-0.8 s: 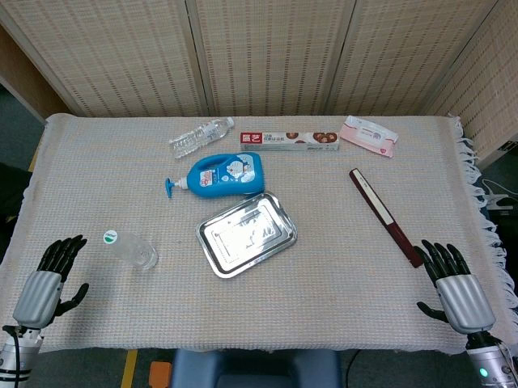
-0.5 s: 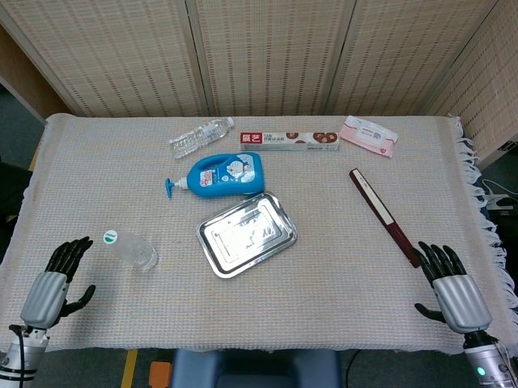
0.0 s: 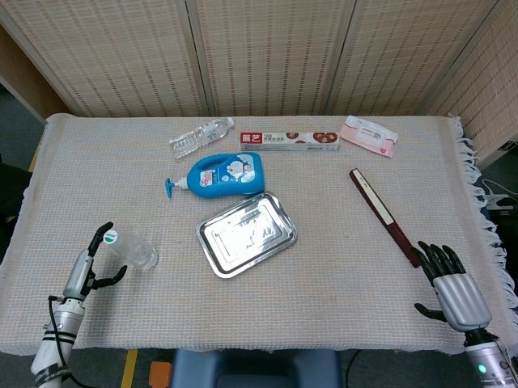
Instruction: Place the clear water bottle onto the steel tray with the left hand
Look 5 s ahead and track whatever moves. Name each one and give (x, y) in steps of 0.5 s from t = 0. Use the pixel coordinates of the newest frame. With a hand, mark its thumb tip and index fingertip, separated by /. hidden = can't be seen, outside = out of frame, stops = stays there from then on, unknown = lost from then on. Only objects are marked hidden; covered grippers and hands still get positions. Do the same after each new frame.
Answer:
clear water bottle with green-white cap: (132, 250) (135, 243) (132, 235) (128, 228) (117, 225) (109, 223) (118, 218) (110, 216) (102, 208) (96, 211) (135, 218)
left robot hand: (126, 266)/(112, 223) (143, 256)/(126, 213) (141, 246)/(127, 211) (137, 237)/(126, 209) (127, 234)/(114, 205) (121, 232)/(106, 203) (129, 228)/(116, 198) (120, 226)/(108, 197) (113, 218)/(100, 188) (108, 221)/(95, 191) (144, 230)/(136, 199)

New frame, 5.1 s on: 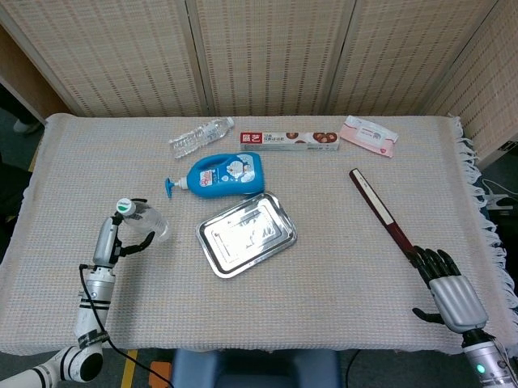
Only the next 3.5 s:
clear water bottle with green-white cap: (145, 220) (209, 226) (222, 224) (226, 223) (227, 224) (228, 222) (223, 221) (223, 221)
left robot hand: (154, 232)/(146, 200) (214, 235)/(215, 203) (226, 232)/(222, 200) (230, 232)/(223, 200) (230, 234)/(226, 192) (225, 237)/(221, 194) (184, 242)/(181, 200) (121, 268)/(124, 226)

